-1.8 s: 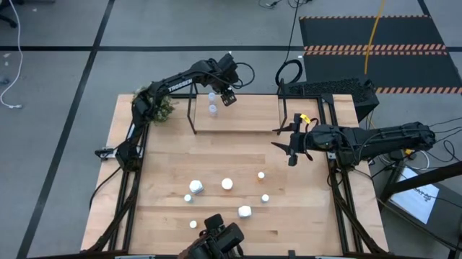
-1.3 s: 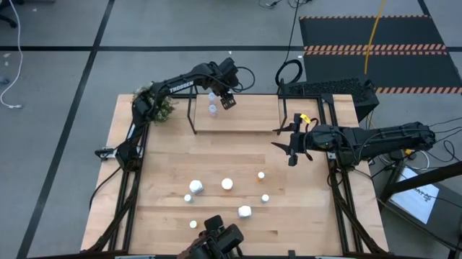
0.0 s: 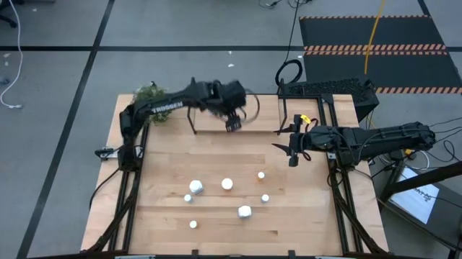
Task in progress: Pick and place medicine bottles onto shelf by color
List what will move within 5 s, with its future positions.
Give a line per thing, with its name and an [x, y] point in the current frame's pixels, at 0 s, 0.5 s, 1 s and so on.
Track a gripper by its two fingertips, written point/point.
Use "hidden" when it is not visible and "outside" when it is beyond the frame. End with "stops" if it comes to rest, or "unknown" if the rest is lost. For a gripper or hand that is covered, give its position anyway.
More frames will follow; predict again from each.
large orange pill bottle with white cap: [227, 185] [227, 185] [227, 185] [227, 185] [227, 185] [227, 185] [227, 185] [227, 184] [228, 180] [228, 167] [227, 147]
robot's left gripper: [233, 106]/[237, 118] [234, 135]/[239, 148] [231, 152]/[236, 166] [232, 170]/[234, 186] [228, 176]/[232, 191] [227, 176]/[231, 193] [226, 175]/[230, 191] [227, 177]/[230, 189] [229, 176]/[231, 186] [230, 161]/[232, 172] [224, 141]/[227, 152]
robot's right gripper: [272, 143]/[274, 132] [275, 145]/[276, 135] [274, 156]/[275, 146] [272, 163]/[272, 152] stops

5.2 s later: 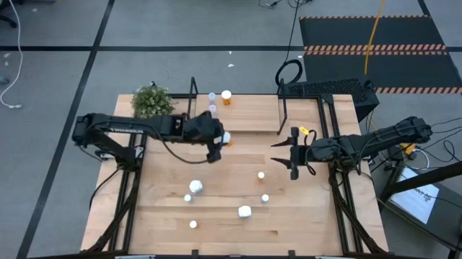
large orange pill bottle with white cap: [226, 139] [226, 125] [227, 112] hidden hidden hidden hidden hidden hidden [226, 111] [226, 111]
robot's left gripper: [225, 131]/[228, 142] [223, 108]/[227, 118] [224, 106]/[229, 115] [226, 106]/[231, 114] [225, 106]/[230, 114] [225, 106]/[230, 114] [224, 105]/[230, 113] [224, 106]/[229, 113] [222, 102]/[230, 113] [221, 100]/[230, 112] [217, 130]/[223, 145]

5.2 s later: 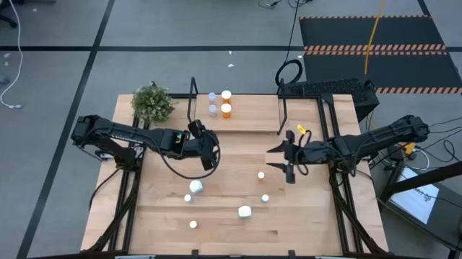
robot's left gripper: [213, 133]/[220, 149] [205, 134]/[212, 149] [205, 137]/[210, 153] [211, 139]/[216, 155] stops
robot's right gripper: [267, 163]/[267, 153] [257, 181]/[256, 170] [256, 182]/[255, 172] [256, 182]/[255, 172] [258, 182]/[257, 172] [263, 185]/[263, 175] [262, 182]/[263, 171] [260, 182]/[261, 170] stops

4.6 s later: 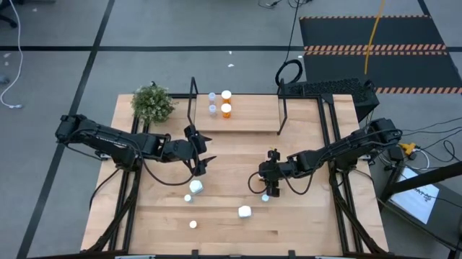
small orange pill bottle with white cap: [261, 177] [261, 176] [252, 156] [247, 119] [243, 109] [242, 109] [242, 107] [241, 106] [242, 101] [241, 98] [240, 97]
robot's right gripper: [260, 179]/[260, 173] [259, 178]/[260, 172] [250, 157]/[251, 151] [245, 120]/[247, 115] [240, 109]/[243, 104] [240, 110]/[242, 106] [240, 108]/[243, 103] [239, 108]/[241, 104] [239, 102]/[242, 98] [239, 97]/[241, 94] [238, 97]/[241, 93]

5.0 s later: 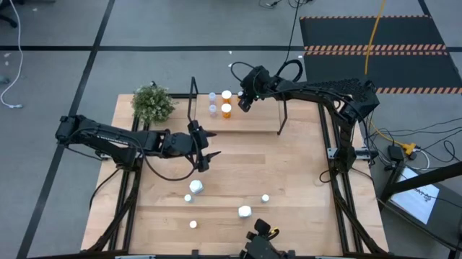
robot's left gripper: [217, 135]/[221, 151] [217, 135]/[221, 151] [217, 135]/[222, 151] [217, 135]/[222, 151] [217, 135]/[222, 151] [217, 136]/[222, 152] [219, 146]/[221, 163] [208, 180]/[209, 195] [199, 210]/[199, 223] [194, 215]/[195, 231] [195, 218]/[195, 229]
robot's right gripper: [238, 97]/[241, 93] [240, 99]/[243, 95] [241, 100]/[244, 96] [240, 100]/[243, 96] [239, 99]/[242, 94] [246, 103]/[249, 98] [262, 134]/[263, 127] [269, 148]/[269, 140] [270, 152]/[270, 144] stops

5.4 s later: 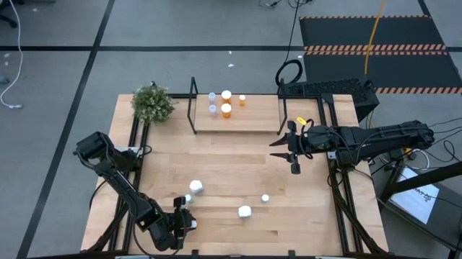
small orange pill bottle with white cap: [193, 224] [204, 212] [215, 200] [226, 182] [233, 143] [236, 117] [243, 109] hidden hidden hidden hidden
robot's left gripper: [196, 220]/[195, 228] [199, 219]/[199, 226] [210, 210]/[209, 217] [230, 176]/[230, 183] [235, 135]/[236, 141] [235, 111]/[238, 116] [243, 104]/[246, 109] stops
robot's right gripper: [270, 154]/[270, 146] [270, 154]/[270, 146] [270, 154]/[270, 146] [271, 154]/[270, 146] [271, 154]/[270, 146] [271, 154]/[270, 146] [273, 145]/[273, 137] [278, 143]/[278, 135] stops

